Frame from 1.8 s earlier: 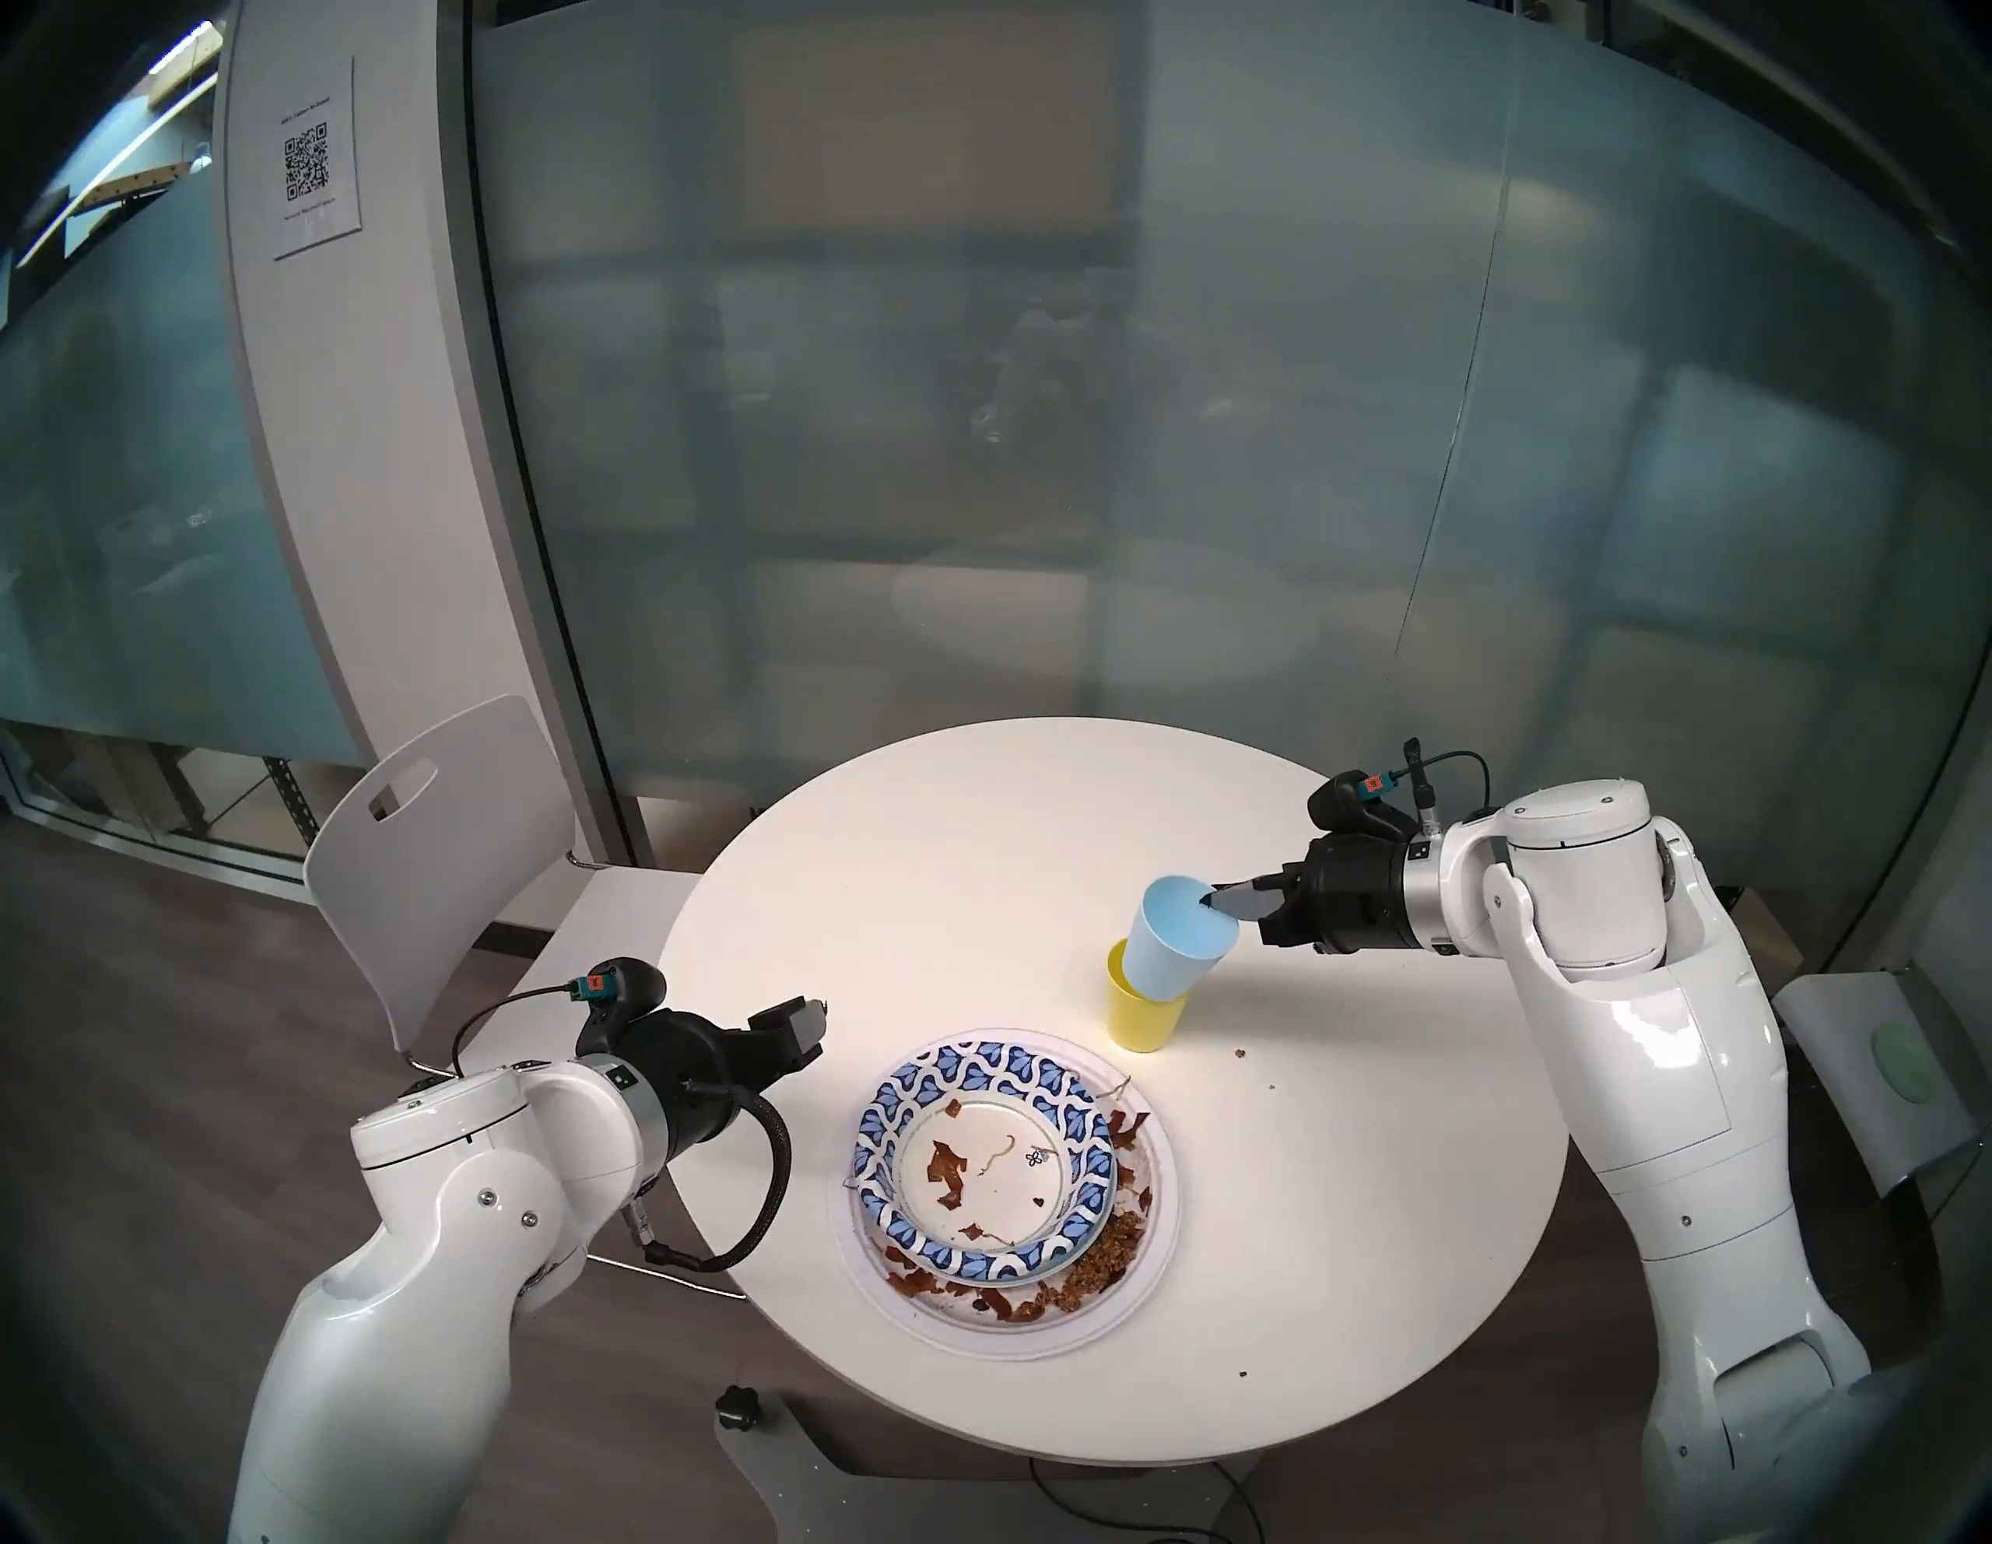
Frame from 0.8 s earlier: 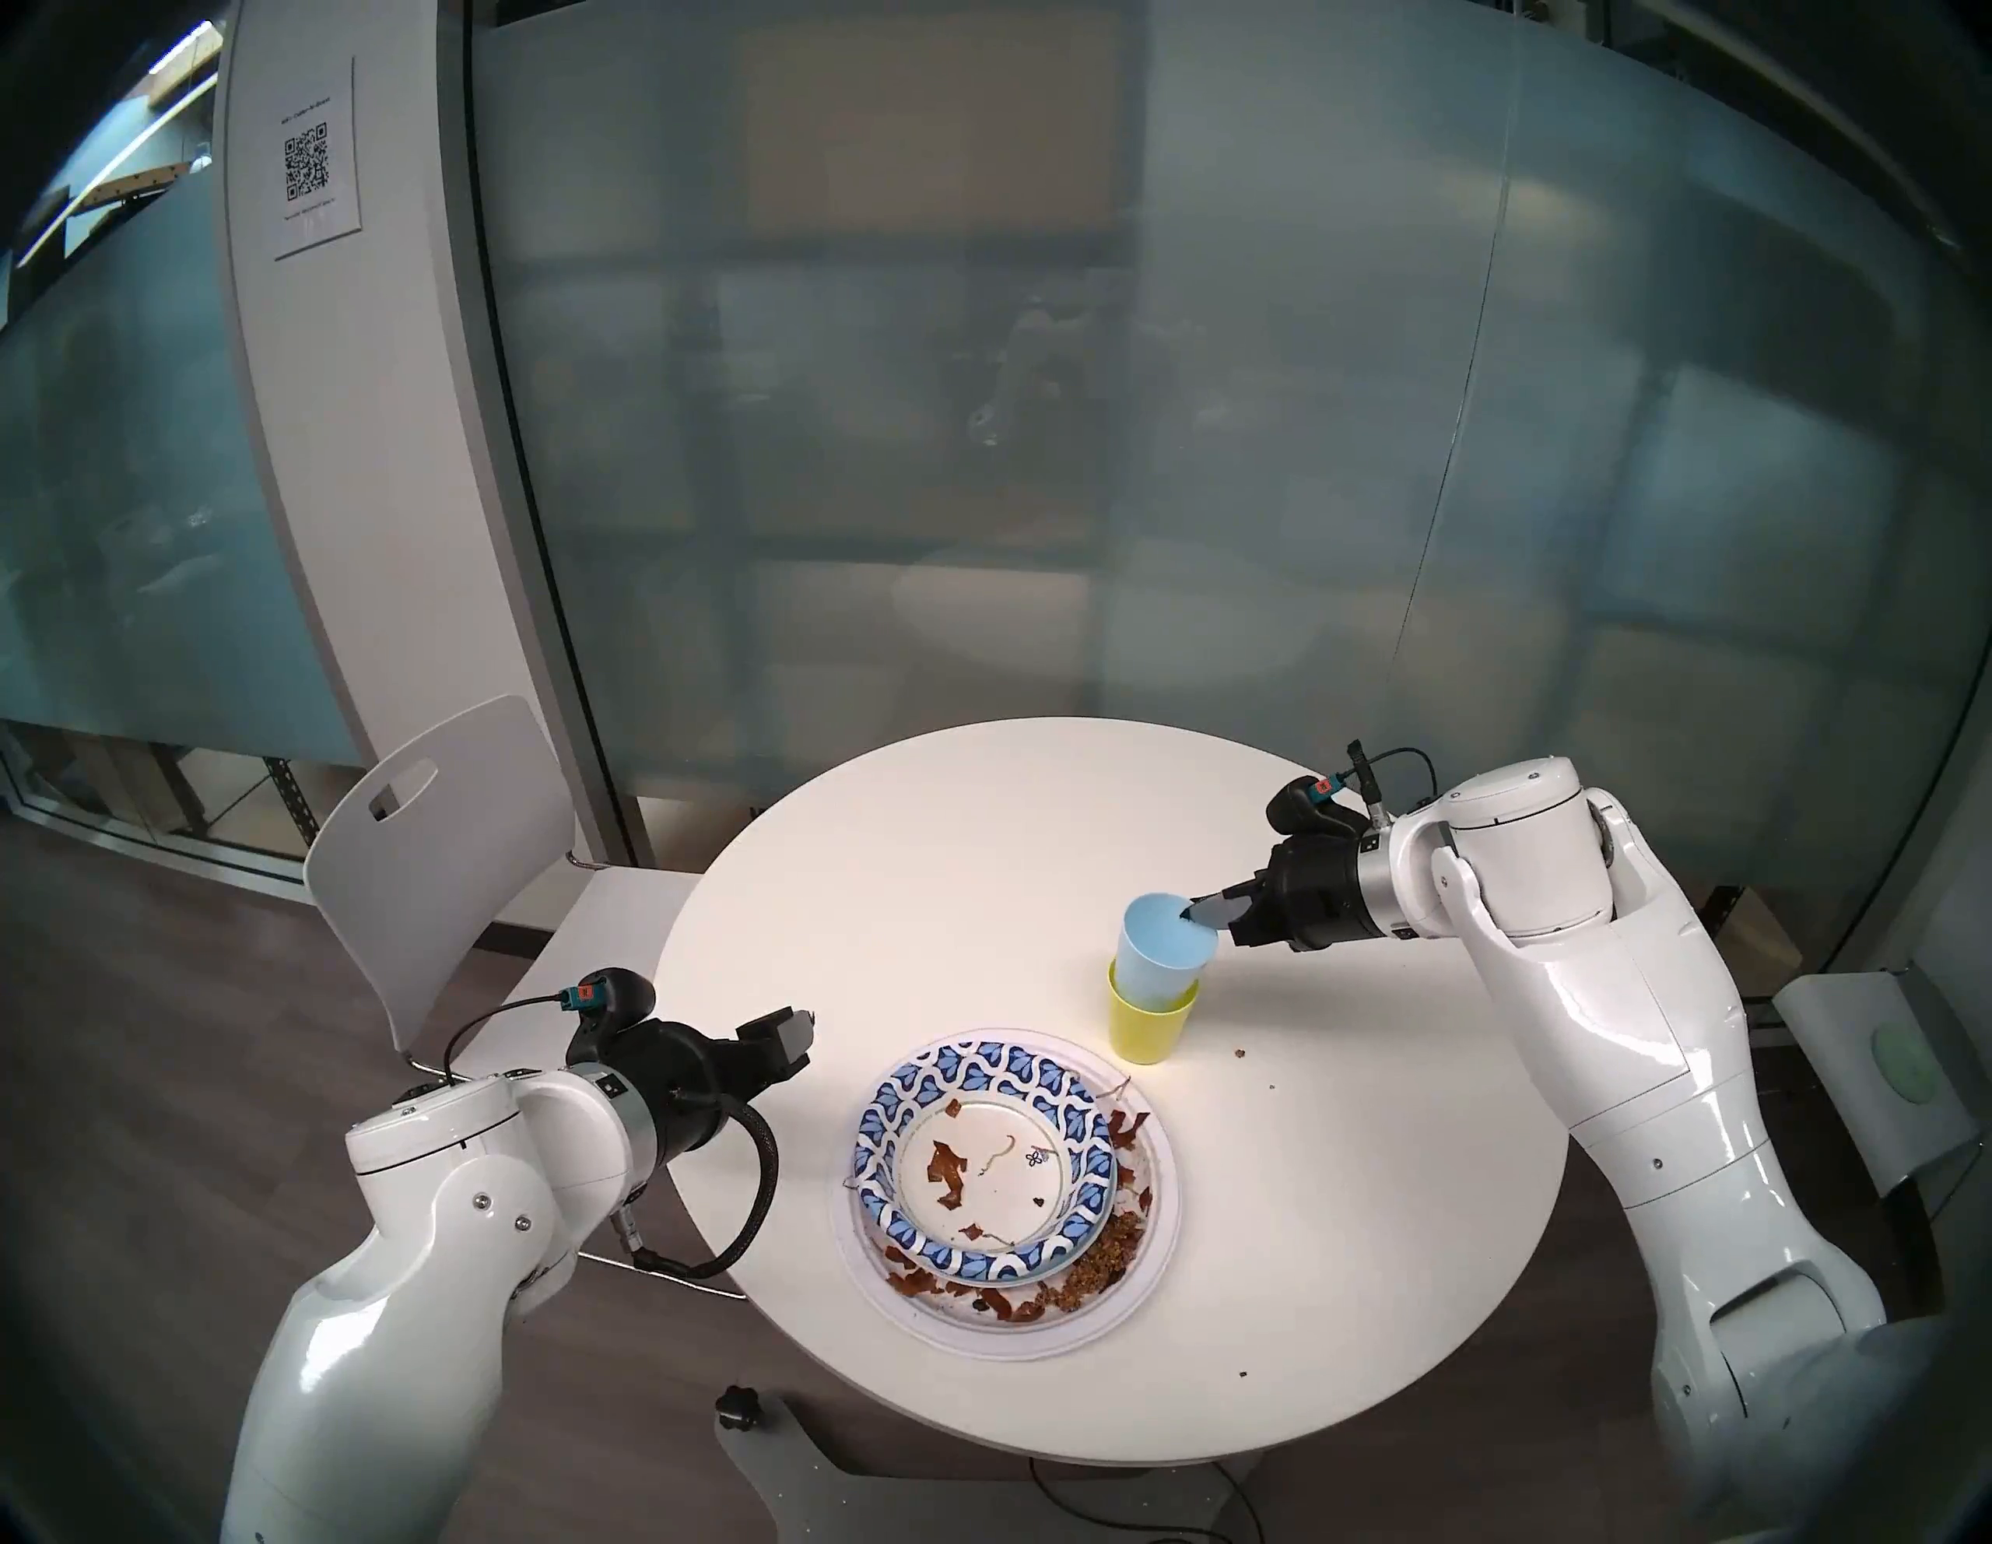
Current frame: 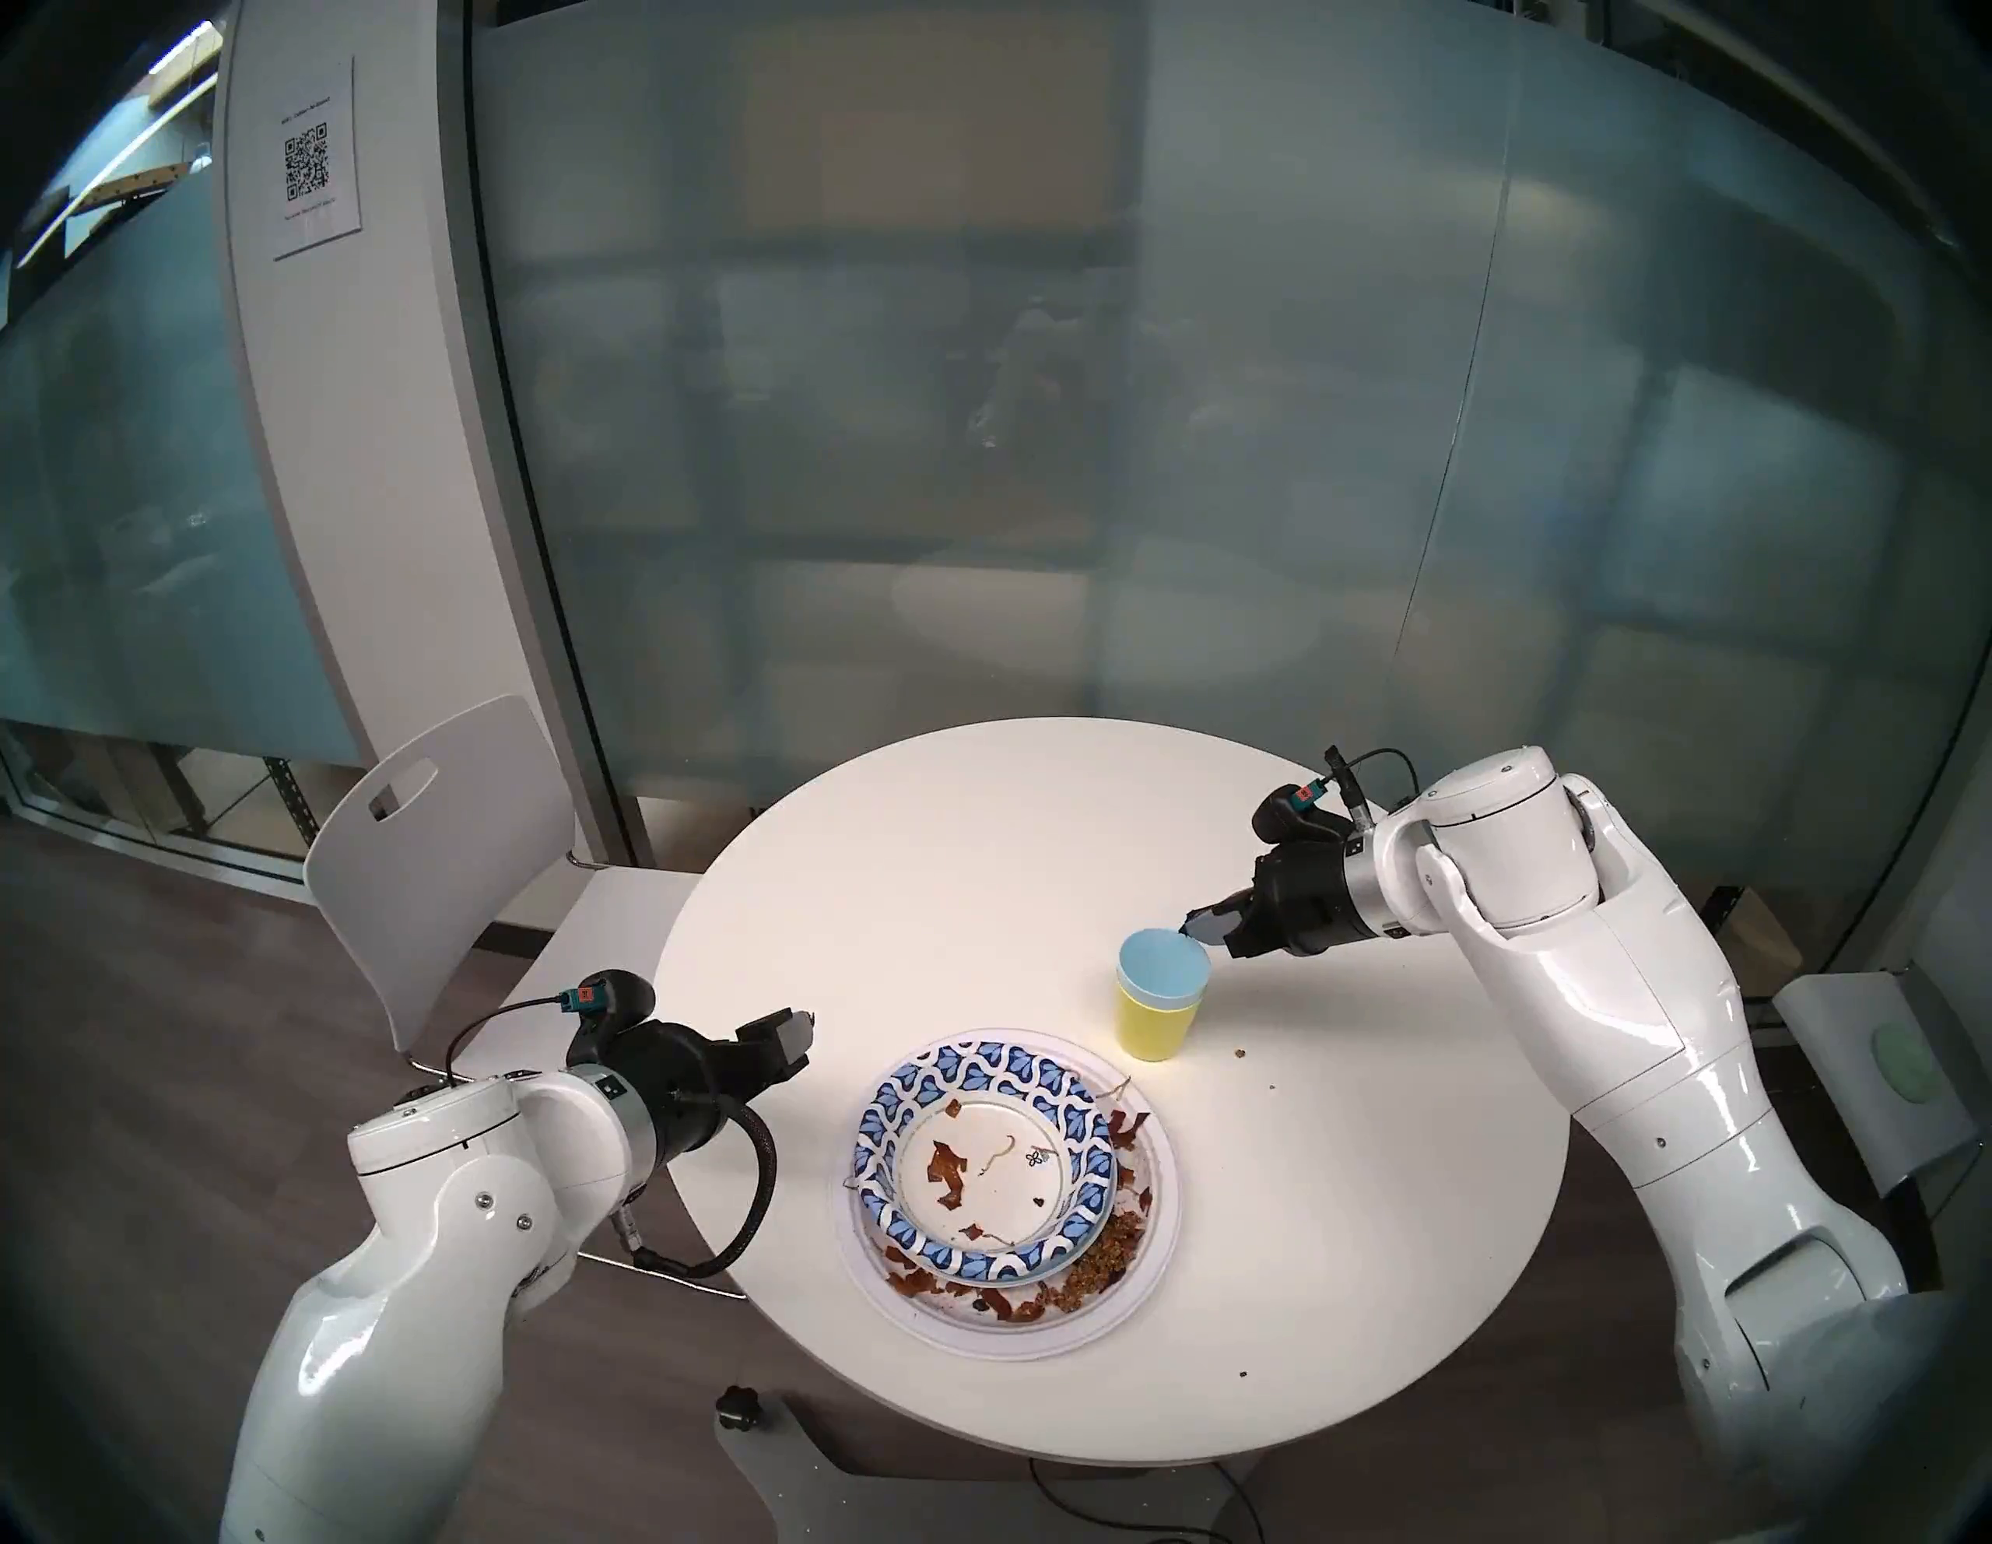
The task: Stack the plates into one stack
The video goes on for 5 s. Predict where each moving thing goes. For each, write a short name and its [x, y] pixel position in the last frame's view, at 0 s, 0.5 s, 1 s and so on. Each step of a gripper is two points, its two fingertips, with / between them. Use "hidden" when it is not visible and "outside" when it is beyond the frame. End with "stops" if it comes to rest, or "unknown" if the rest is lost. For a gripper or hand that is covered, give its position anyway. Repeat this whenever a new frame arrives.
light blue cup: [1161, 984] [1161, 984] [1161, 984] [1159, 986] [1160, 984] [1164, 977] [1168, 969] [1164, 944] [1129, 964] [1087, 1013] [1030, 1069]
yellow cup: [1158, 1002] [1158, 1002] [1158, 1002] [1156, 1000] [1155, 995] [1155, 985] [1155, 974] [1146, 947] [1107, 964] [1063, 1013] [1005, 1071]
robot's right gripper: [1194, 921]/[1182, 930] [1199, 940]/[1183, 952] [1196, 944]/[1180, 955] [1201, 931]/[1185, 941] [1213, 942]/[1188, 957] [1205, 972]/[1179, 988] [1196, 970]/[1186, 976] [1197, 920]/[1195, 921] [1162, 939]/[1160, 940] [1125, 982]/[1123, 984] [1064, 1043]/[1062, 1045]

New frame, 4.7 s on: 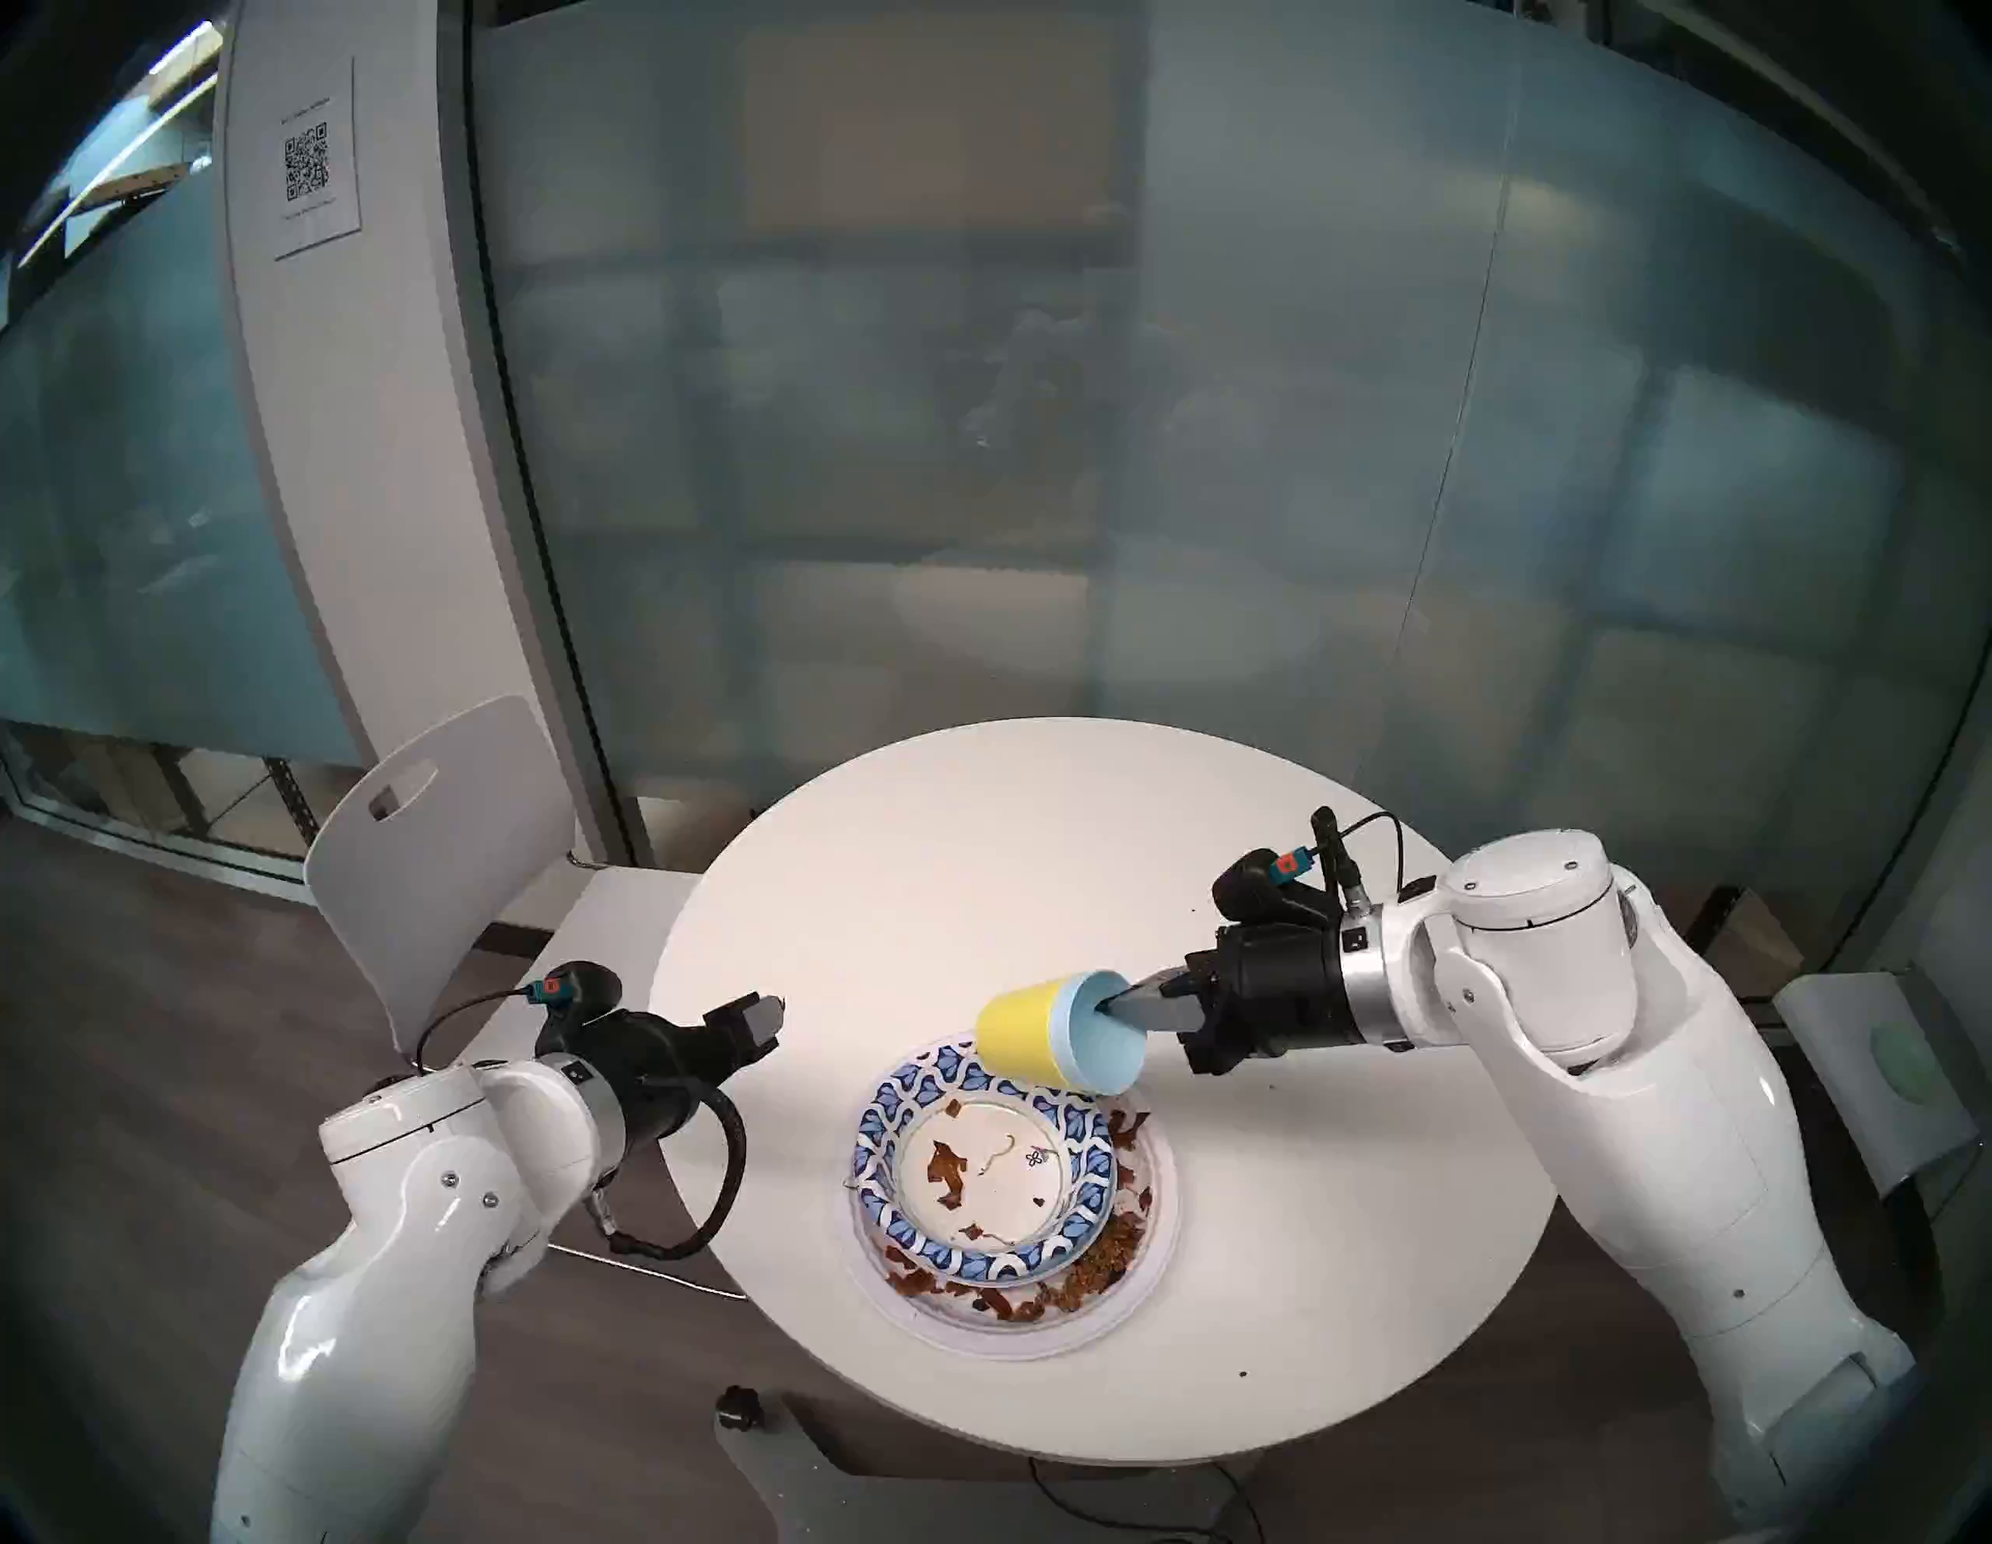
light blue cup: [1071, 1034] [1002, 1093] [980, 1121] [984, 1136] [1002, 1155] [990, 1142] [1005, 1148] stops
yellow cup: [1046, 1034] [977, 1096] [959, 1124] [962, 1139] [977, 1158] [974, 1155] [994, 1165] stops
robot's left gripper: [700, 1031]/[777, 999] [689, 1032]/[765, 999] [678, 1038]/[754, 1005] [680, 1036]/[756, 1004] [677, 1032]/[753, 1000] [678, 1026]/[753, 994] [707, 1008]/[782, 975] [747, 984]/[827, 955] [771, 946]/[861, 925] [751, 947]/[842, 927] [738, 945]/[831, 926]
robot's right gripper: [1109, 1006]/[1107, 1008] [1037, 1064]/[1035, 1066] [1020, 1090]/[1018, 1092] [1020, 1104]/[1018, 1106] [1023, 1092]/[1010, 1105] [1061, 1042]/[1034, 1071] [1132, 969]/[1093, 1001] [1209, 922]/[1161, 948] [1308, 908]/[1244, 929] [1380, 950]/[1306, 969] [1416, 988]/[1337, 1008]

